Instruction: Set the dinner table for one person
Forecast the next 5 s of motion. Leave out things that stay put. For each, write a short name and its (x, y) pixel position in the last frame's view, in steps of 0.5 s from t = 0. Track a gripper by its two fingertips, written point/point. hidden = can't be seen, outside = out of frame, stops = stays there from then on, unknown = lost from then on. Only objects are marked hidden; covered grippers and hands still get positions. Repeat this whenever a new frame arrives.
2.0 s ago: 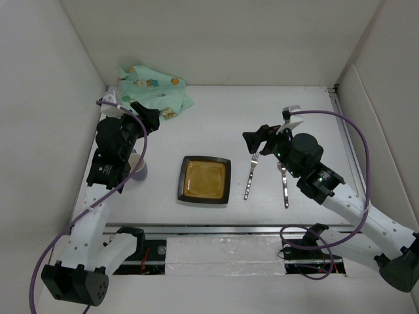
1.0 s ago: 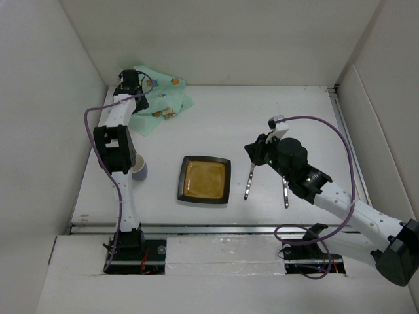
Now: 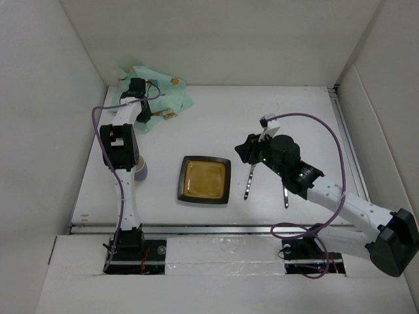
green patterned cloth placemat: (151, 97) (169, 108) (230, 130) (230, 130) (230, 130) (230, 130) (230, 130) (225, 119) stops
robot's left gripper: (146, 121)/(147, 121) (193, 89)/(194, 89) (218, 110)/(227, 106) (184, 114)/(197, 110) (184, 125)/(188, 125) (177, 114)/(192, 110) (182, 116)/(183, 115) (177, 94)/(178, 93) (164, 114)/(183, 106) (163, 141)/(175, 134) (162, 150)/(173, 145)
robot's right gripper: (236, 146)/(242, 144) (235, 143)/(242, 141) (251, 133)/(260, 133) (275, 122)/(283, 125) (295, 134)/(303, 140) (293, 137)/(298, 144) (292, 139)/(292, 139) (286, 136)/(286, 136) (282, 132)/(282, 132) (283, 134)/(283, 134) (285, 132)/(285, 132)

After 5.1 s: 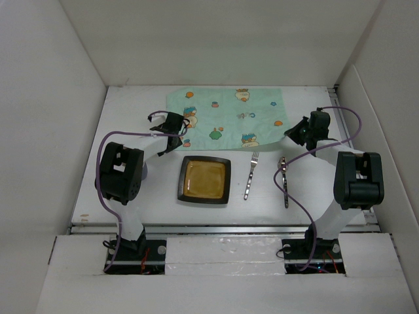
green patterned cloth placemat: (225, 118) (225, 118) (230, 115) (213, 91) (221, 111) (216, 87) (215, 104) (218, 120) (217, 125) (219, 129) (219, 129)
robot's left gripper: (162, 150)/(172, 145) (164, 149)/(169, 147) (165, 134)/(166, 133) (135, 55)/(136, 54) (144, 64)/(145, 63) (136, 52)/(138, 51) (150, 131)/(151, 130) (153, 136)/(154, 135) (150, 141)/(153, 138) (152, 119)/(156, 116) (162, 131)/(166, 130)
robot's right gripper: (285, 133)/(285, 133) (286, 132)/(286, 132) (288, 128)/(288, 128) (303, 82)/(303, 82) (300, 68)/(300, 68) (292, 55)/(292, 55) (278, 124)/(278, 124) (279, 135)/(279, 135) (281, 134)/(283, 135) (282, 139)/(282, 139) (227, 189)/(236, 189)

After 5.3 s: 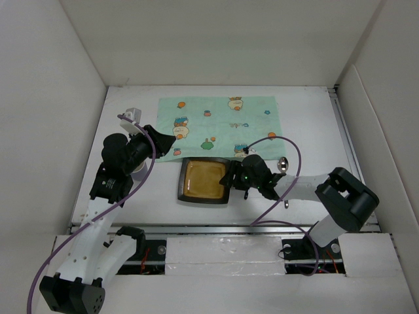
square brown plate with black rim: (204, 180) (202, 180) (208, 188) (212, 163) (213, 127) (214, 123) (214, 126) stops
robot's left gripper: (169, 137)/(174, 136) (169, 137)/(174, 137) (168, 137)/(173, 136) (167, 136)/(173, 136) (165, 137)/(171, 136) (165, 137)/(171, 137) (165, 137)/(171, 137) (166, 137)/(171, 137) (165, 137)/(170, 136) (145, 124)/(148, 124) (96, 132)/(107, 137)
robot's right gripper: (220, 181)/(229, 183) (220, 178)/(224, 179) (225, 183)/(225, 183) (232, 165)/(232, 165) (231, 115)/(231, 115) (231, 119)/(231, 119) (230, 122)/(230, 122) (231, 122)/(235, 126) (243, 111)/(249, 114) (181, 122)/(181, 122) (143, 149)/(153, 143)

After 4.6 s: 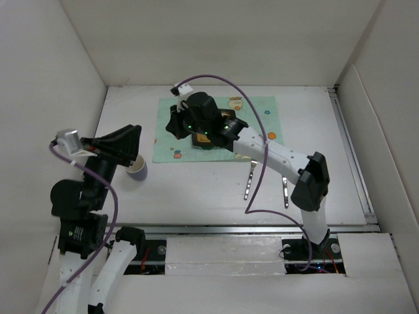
purple mug: (136, 166) (136, 166) (137, 167) (147, 162) (191, 133) (236, 104) (261, 92) (263, 94) (265, 97) (266, 101) (266, 101)
robot's left gripper: (133, 123)/(140, 123) (95, 133)/(106, 138) (102, 132)/(113, 136) (103, 132)/(115, 136) (114, 127)/(126, 130) (135, 118)/(146, 120) (147, 115)/(158, 115) (153, 115)/(164, 115) (154, 115)/(164, 115) (155, 116)/(164, 116) (158, 115)/(167, 114)
robot's right gripper: (167, 127)/(167, 127) (142, 153)/(153, 146) (140, 162)/(150, 156) (150, 160)/(150, 160) (209, 93)/(209, 93) (268, 89)/(268, 89) (274, 87)/(274, 87) (275, 93)/(275, 93) (276, 94)/(276, 94) (275, 96)/(277, 96) (273, 91)/(281, 93)

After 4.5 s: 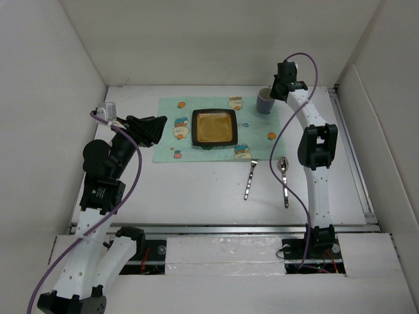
metal fork: (251, 175) (251, 175) (251, 175) (251, 175) (251, 175) (251, 175) hidden (240, 168) (207, 141) (177, 118) (178, 126)
robot's left gripper: (155, 116)/(164, 116) (158, 115)/(167, 114) (179, 107)/(190, 106) (241, 163)/(250, 166) (246, 179)/(256, 183) (246, 179)/(255, 182) (250, 185)/(252, 186) (235, 166)/(238, 167) (181, 123)/(183, 123) (177, 122)/(179, 121) (178, 130)/(180, 130)
robot's right gripper: (275, 96)/(277, 96) (273, 91)/(281, 93) (293, 69)/(305, 74) (300, 126)/(300, 126) (303, 134)/(310, 136) (299, 135)/(307, 137) (299, 134)/(306, 136) (301, 134)/(308, 136) (294, 141)/(301, 143) stops

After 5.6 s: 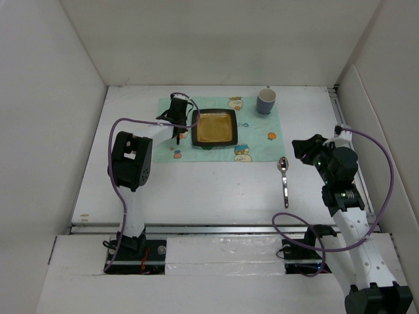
metal spoon: (284, 181) (284, 181) (284, 181) (284, 181) (284, 181) (283, 181) (273, 177) (250, 135) (244, 127) (248, 121) (249, 124)
robot's left gripper: (177, 128)/(179, 128) (174, 131)/(176, 131) (173, 130)/(177, 131) (172, 96)/(174, 96) (167, 149)/(172, 150) (159, 160)/(165, 163) (154, 161)/(161, 165) (159, 158)/(166, 161) (161, 155)/(169, 157) stops
robot's right gripper: (293, 140)/(299, 142) (293, 140)/(299, 142) (293, 140)/(299, 142) (292, 151)/(292, 151) (285, 173)/(292, 177) (279, 184)/(289, 189) (276, 188)/(276, 188) (250, 140)/(251, 140) (249, 129)/(249, 129) (249, 127)/(250, 127) (248, 128)/(254, 128)

